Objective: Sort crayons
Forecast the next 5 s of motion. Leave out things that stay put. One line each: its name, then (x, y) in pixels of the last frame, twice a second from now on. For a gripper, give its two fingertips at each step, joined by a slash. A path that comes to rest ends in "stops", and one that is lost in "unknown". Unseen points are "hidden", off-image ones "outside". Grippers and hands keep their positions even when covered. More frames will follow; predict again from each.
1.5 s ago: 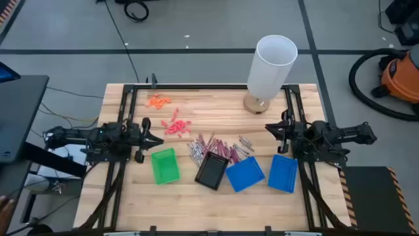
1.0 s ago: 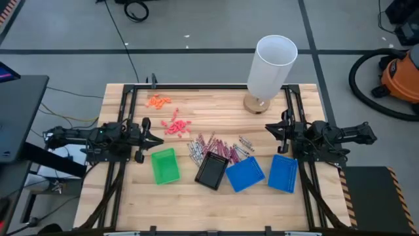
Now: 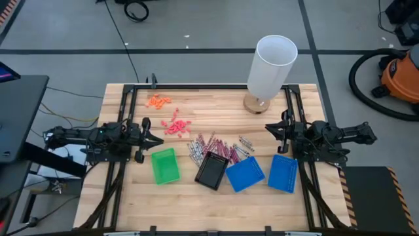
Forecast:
robot's left gripper: (164, 142)/(163, 143) (164, 142)/(163, 143) (164, 142)/(163, 143) (162, 139)/(161, 140) (158, 127)/(158, 129) (163, 120)/(163, 122) (172, 119)/(173, 120) (175, 116)/(177, 121) (177, 112)/(180, 118) (182, 116)/(185, 121) (183, 114)/(186, 120)
robot's right gripper: (265, 126)/(266, 125) (265, 126)/(266, 125) (265, 126)/(266, 125) (272, 120)/(272, 119) (277, 112)/(278, 111) (268, 110)/(269, 109) (242, 109)/(242, 108) (222, 112)/(223, 110) (213, 111)/(214, 107) (223, 123)/(224, 120) (237, 138)/(239, 134)

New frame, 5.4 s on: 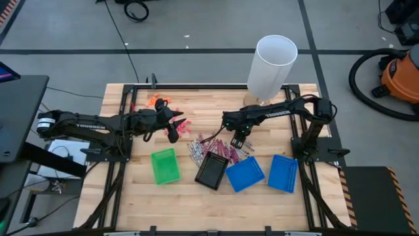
robot's right gripper: (239, 138)/(241, 135) (240, 138)/(242, 135) (241, 136)/(242, 135) (241, 134)/(242, 134) (239, 133)/(239, 133) (247, 151)/(247, 151) (263, 164)/(263, 163) (275, 169)/(275, 168) (286, 172)/(286, 172) (282, 174)/(283, 172) (282, 174)/(283, 170)

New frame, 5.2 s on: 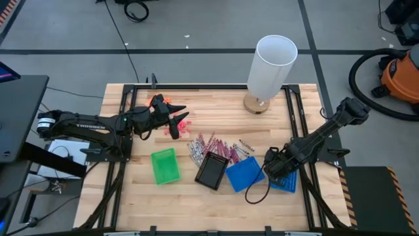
grey crayon: (247, 146) (247, 146) (247, 146) (247, 146) (247, 146) (247, 146) (247, 146) (247, 145) (248, 144) (248, 143) (250, 136)
robot's left gripper: (186, 107)/(189, 112) (186, 109)/(189, 115) (180, 111)/(182, 117) (177, 124)/(178, 130) (177, 129)/(178, 134) stops
robot's right gripper: (279, 171)/(281, 167) (266, 156)/(267, 152) (252, 143)/(253, 140) (244, 139)/(245, 135) (240, 135)/(241, 132) (240, 139)/(241, 136) (241, 144)/(242, 141) (242, 145)/(243, 142) (243, 143)/(243, 142) (243, 139)/(243, 139) (243, 134)/(243, 134)

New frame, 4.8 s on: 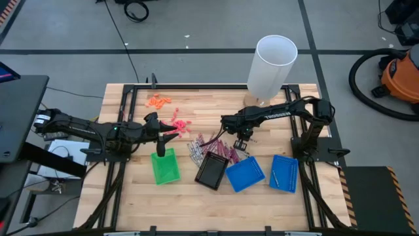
grey crayon: (249, 138) (251, 134) (262, 155) (272, 170) (278, 173) (278, 175) stops
robot's left gripper: (177, 128)/(179, 134) (177, 128)/(179, 134) (177, 128)/(179, 134) (178, 124)/(179, 129) (177, 122)/(179, 127) stops
robot's right gripper: (244, 137)/(244, 137) (245, 131)/(245, 131) (257, 144)/(258, 143) (274, 160)/(274, 159) (281, 168)/(281, 168) (282, 170)/(283, 170) (281, 172)/(284, 170) (274, 158)/(277, 156) (260, 145)/(262, 143) (253, 138)/(255, 136) (247, 141)/(249, 138)

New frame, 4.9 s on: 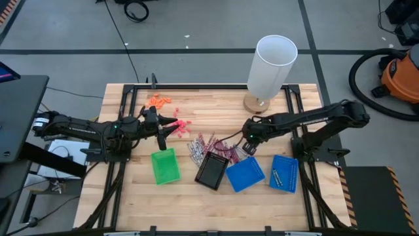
grey crayon: (242, 149) (242, 149) (242, 149) (242, 149) (242, 149) (242, 149) (244, 147) (245, 142) (250, 140) (258, 147) (267, 160)
robot's right gripper: (248, 140)/(250, 138) (240, 143)/(242, 140) (233, 144)/(234, 141) (235, 145)/(236, 142) (235, 146)/(236, 143) (236, 146)/(237, 143) (237, 143)/(237, 143) (236, 139)/(236, 139) (242, 133)/(242, 133) (253, 137)/(254, 137) (263, 143)/(263, 143)

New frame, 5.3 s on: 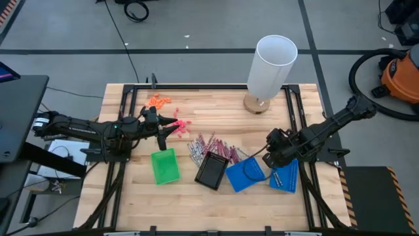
grey crayon: (273, 168) hidden hidden hidden hidden (280, 177) stops
robot's left gripper: (178, 120)/(179, 125) (178, 120)/(179, 125) (177, 115)/(179, 120) (176, 112)/(179, 117) (176, 111)/(178, 117) (176, 111)/(178, 117) (176, 112)/(179, 117) (177, 112)/(179, 118) (177, 113)/(179, 118) (178, 113)/(180, 119) (182, 116)/(184, 121)
robot's right gripper: (268, 150)/(268, 149) (274, 158)/(275, 158) (277, 163)/(277, 163) (282, 169)/(283, 169) (279, 171)/(280, 170) (280, 171)/(283, 169) (273, 158)/(276, 156) (261, 151)/(264, 149) (254, 143)/(256, 141) (247, 143)/(248, 141) (236, 143)/(237, 141)

